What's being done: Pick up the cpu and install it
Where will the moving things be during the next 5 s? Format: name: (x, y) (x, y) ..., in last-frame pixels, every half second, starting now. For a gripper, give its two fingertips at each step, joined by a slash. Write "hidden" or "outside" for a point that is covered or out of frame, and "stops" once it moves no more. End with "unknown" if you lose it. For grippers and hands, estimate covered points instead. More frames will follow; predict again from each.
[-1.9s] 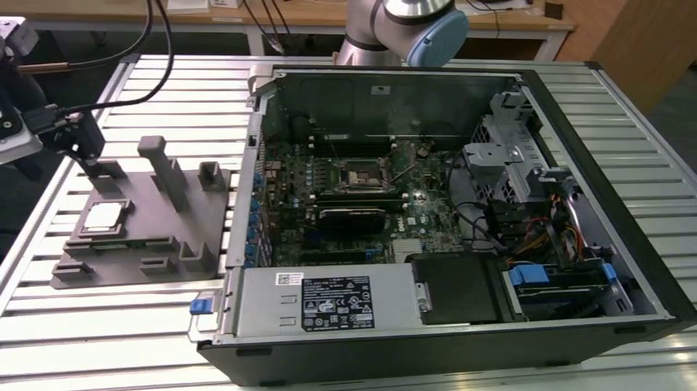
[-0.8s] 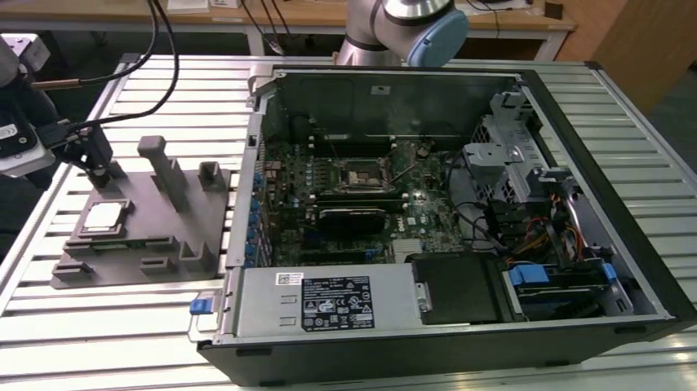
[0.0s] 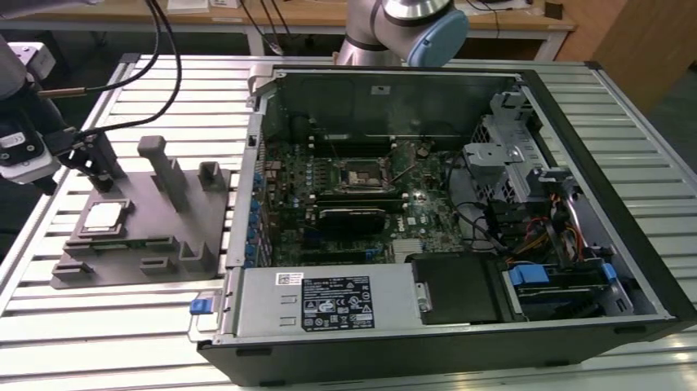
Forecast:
gripper: (112, 194)/(63, 196) (113, 196)/(65, 199) (116, 200)/(68, 202) (118, 202)/(70, 205) (119, 204)/(72, 207) (122, 207)/(75, 209) (124, 210)/(78, 212) (126, 213)/(81, 215) (128, 215)/(83, 217) (130, 216)/(85, 218) (127, 218)/(92, 219)

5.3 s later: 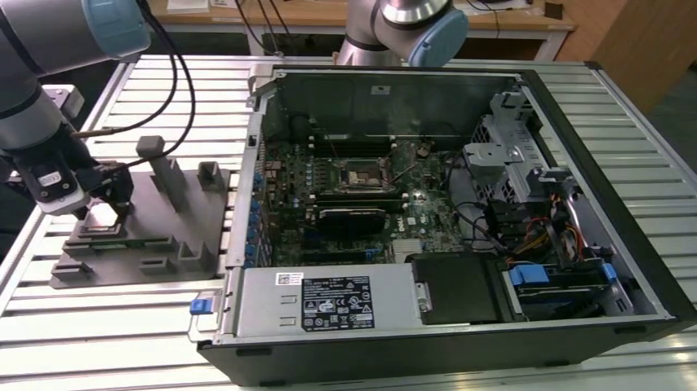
silver square CPU: (103, 216) (103, 216) (103, 215) (103, 215) (102, 214) (100, 211) (95, 206) (88, 199) (83, 193) (79, 189) (78, 187)
gripper: (127, 218)/(92, 220) (127, 220)/(91, 222) (127, 221)/(92, 222) (127, 221)/(96, 223) (126, 220)/(95, 222) (124, 218)/(93, 219) (120, 213)/(89, 215) (116, 208)/(84, 209) (111, 202)/(78, 203) (107, 197)/(73, 198) (106, 195)/(72, 196)

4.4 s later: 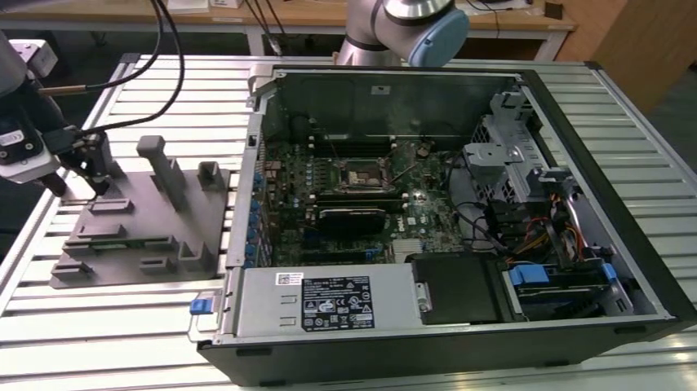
silver square CPU: (80, 189) (78, 187) (76, 185) (74, 182) (71, 180) (69, 178) (68, 176) (66, 174) (64, 172) (60, 169) (57, 166)
gripper: (107, 197)/(74, 199) (106, 195)/(72, 196) (104, 193)/(70, 194) (102, 190)/(68, 192) (101, 188)/(66, 189) (99, 186)/(64, 187) (97, 183)/(62, 185) (95, 181)/(59, 182) (93, 178)/(57, 180) (91, 176)/(55, 177) (89, 174)/(53, 175)

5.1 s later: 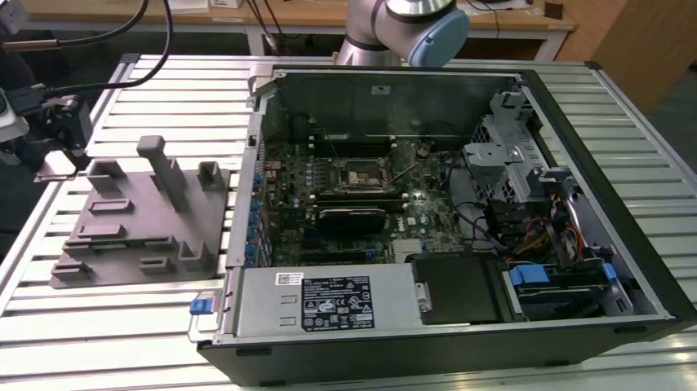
silver square CPU: (57, 165) (54, 162) (51, 159) (46, 154) (42, 149) (34, 140) (23, 128) (14, 119) (7, 109) (15, 108) (27, 108)
gripper: (89, 173)/(52, 174) (87, 170)/(50, 172) (83, 166)/(46, 168) (80, 162)/(42, 163) (76, 157)/(37, 158) (72, 152)/(33, 153) (61, 138)/(20, 139) (55, 129)/(13, 130) (49, 121)/(5, 122) (51, 120)/(8, 121) (64, 120)/(21, 121)

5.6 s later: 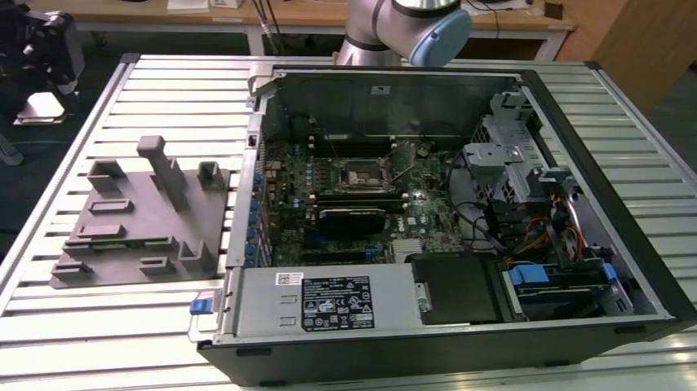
silver square CPU: (41, 109) (50, 109) (60, 109) (70, 109) (74, 109) (81, 109) (90, 109) (100, 109) (111, 109) (122, 109) (130, 109)
gripper: (78, 120)/(36, 121) (88, 120)/(45, 121) (98, 120)/(55, 121) (107, 120)/(64, 121) (110, 121)/(68, 121) (114, 121)/(72, 121) (124, 120)/(82, 121) (133, 120)/(91, 121) (143, 120)/(102, 121) (152, 120)/(111, 121) (162, 120)/(121, 121)

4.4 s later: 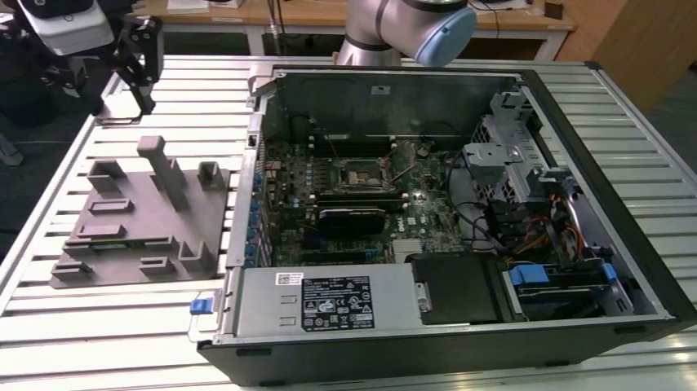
silver square CPU: (120, 109) (128, 109) (140, 109) (155, 109) (166, 108) (177, 108) (188, 108) (200, 108) (212, 108) (224, 108) (231, 108)
gripper: (150, 120)/(109, 121) (160, 120)/(119, 121) (172, 120)/(131, 121) (184, 120)/(143, 121) (194, 120)/(154, 121) (204, 120)/(164, 120) (214, 120)/(175, 120) (226, 119)/(186, 120) (237, 119)/(198, 120) (248, 119)/(209, 120) (259, 119)/(220, 119)

